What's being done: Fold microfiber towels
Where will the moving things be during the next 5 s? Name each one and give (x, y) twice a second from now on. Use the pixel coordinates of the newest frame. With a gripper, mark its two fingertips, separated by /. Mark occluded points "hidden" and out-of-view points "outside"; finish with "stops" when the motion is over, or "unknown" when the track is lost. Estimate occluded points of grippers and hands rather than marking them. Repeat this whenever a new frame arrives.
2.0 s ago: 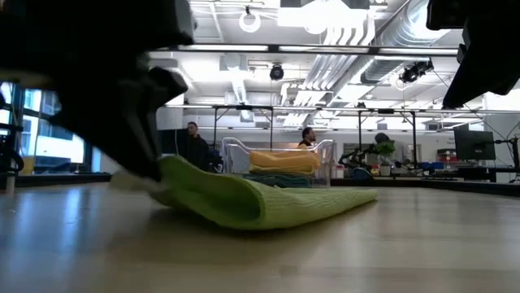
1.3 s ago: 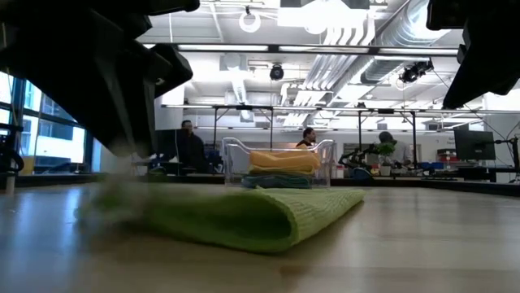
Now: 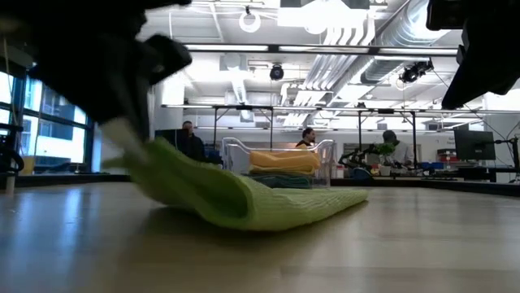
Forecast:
green microfiber towel: (232, 194) (225, 193) (216, 207) (213, 212) (214, 212) (216, 212) (219, 212) (221, 212) (223, 212) stops
robot's left gripper: (147, 160)/(147, 160) (126, 162)/(126, 162) (125, 173)/(121, 175) (76, 173)/(62, 175) (61, 204)/(61, 204) (72, 144)/(71, 144) (81, 102)/(81, 102) (63, 201)/(63, 201) (114, 228)/(114, 228) (271, 208)/(271, 208) (261, 91)/(261, 91)
robot's right gripper: (448, 106)/(448, 106) (446, 107)/(446, 107) (446, 106)/(446, 106) (418, 68)/(418, 68) (382, 165)/(382, 165) (342, 189)/(342, 189) (316, 141)/(316, 141) (353, 127)/(353, 127) (392, 102)/(392, 102) (437, 80)/(437, 80) (441, 21)/(423, 47)

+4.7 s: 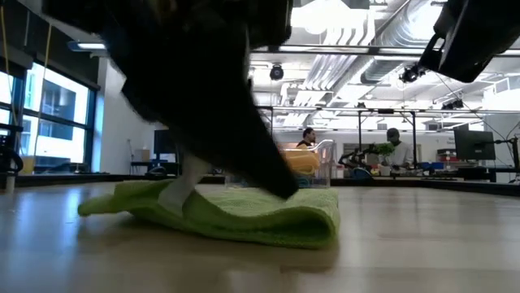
green microfiber towel: (226, 212) (225, 212) (224, 212) (224, 212) (224, 212) (224, 212) (225, 211) (223, 172) (219, 134) (219, 160) (219, 186)
robot's left gripper: (287, 205)/(288, 205) (178, 62)/(178, 62) (76, 56)/(76, 56) (43, 53)/(43, 53) (47, 58)/(46, 57) (98, 152)/(51, 146) (145, 213)/(109, 231) (132, 188)/(131, 189) (114, 33)/(113, 33) (170, 90)/(170, 90) (169, 167)/(170, 166)
robot's right gripper: (451, 68)/(451, 69) (421, 20)/(388, 58) (320, 182)/(286, 173) (332, 246)/(301, 219) (324, 240)/(314, 232) (311, 233)/(310, 233) (303, 231)/(302, 230) (303, 157)/(303, 157) (319, 29)/(319, 30) (284, 63)/(284, 64) (282, 150)/(282, 150)

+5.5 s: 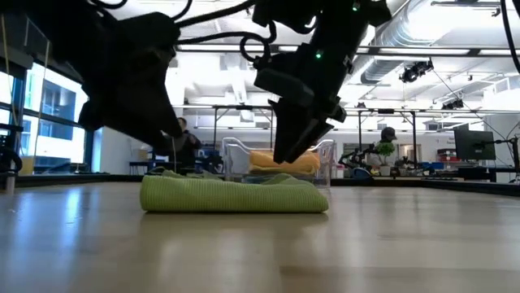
green microfiber towel: (232, 194) (232, 194) (232, 194) (232, 194) (234, 191) (235, 185) (228, 171) (224, 162) (218, 151) (209, 165) (207, 182)
robot's left gripper: (169, 149)/(181, 141) (158, 119)/(160, 114) (168, 119)/(173, 110) (148, 128)/(150, 117) (151, 122)/(152, 118) (148, 126)/(148, 126) (144, 139)/(146, 131) (151, 153)/(155, 145) (158, 162)/(160, 161) (139, 165)/(139, 165) (153, 168)/(156, 167)
robot's right gripper: (278, 162)/(288, 162) (275, 132)/(276, 133) (284, 153)/(295, 161) (276, 179)/(291, 188) (254, 165)/(255, 166) (248, 155)/(249, 156) (231, 110)/(231, 110) (225, 97)/(225, 97) (225, 75)/(225, 75) (236, 107)/(236, 107) (238, 129)/(241, 133)

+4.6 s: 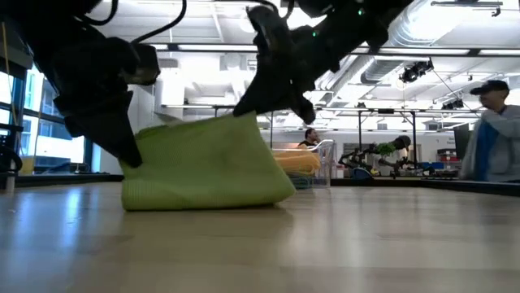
green microfiber towel: (208, 168) (207, 184) (206, 190) (206, 190) (206, 190) (206, 190) (220, 181) (233, 171) (247, 161) (243, 160) (229, 136)
robot's left gripper: (142, 166)/(142, 166) (152, 169)/(155, 168) (137, 157)/(139, 153) (147, 125)/(145, 122) (155, 144)/(143, 142) (165, 180)/(153, 189) (150, 201)/(148, 202) (183, 158)/(183, 158) (223, 132)/(223, 132) (228, 126)/(228, 126) (204, 67)/(207, 54)
robot's right gripper: (237, 113)/(237, 113) (237, 128)/(243, 134) (259, 126)/(268, 136) (258, 173)/(261, 174) (258, 129)/(261, 132) (263, 75)/(265, 78) (267, 74)/(269, 78) (310, 54)/(292, 86) (271, 121)/(262, 126) (268, 153)/(264, 152) (257, 135)/(257, 135)

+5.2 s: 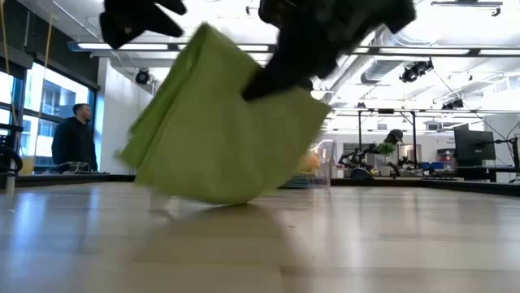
green microfiber towel: (221, 122) (223, 81) (249, 101) (252, 122) (256, 139) (266, 145) (276, 151) (281, 153) (282, 157) stops
robot's left gripper: (184, 38)/(187, 20) (128, 19)/(128, 16) (138, 23)/(138, 23) (144, 38)/(144, 38) (148, 48)/(148, 48) (148, 49)/(148, 49) (148, 51)/(148, 50) stops
robot's right gripper: (247, 101)/(247, 101) (233, 63)/(233, 63) (255, 80)/(255, 80) (248, 104)/(248, 104) (268, 130)/(268, 130) (277, 135)/(277, 135) (292, 145)/(293, 146) (291, 120)/(304, 127) (277, 152)/(278, 152) (273, 146)/(273, 146) (261, 142)/(261, 142)

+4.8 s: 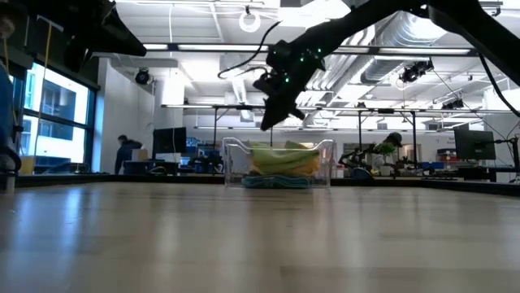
robot's right gripper: (262, 129)/(262, 129) (265, 153)/(265, 153) (289, 130)/(289, 130) (305, 158)/(305, 158) (289, 131)/(289, 131) (293, 160)/(293, 160) (274, 132)/(274, 132) (272, 158)/(272, 158) (288, 137)/(288, 137) (301, 159)/(301, 159) (265, 148)/(265, 148)

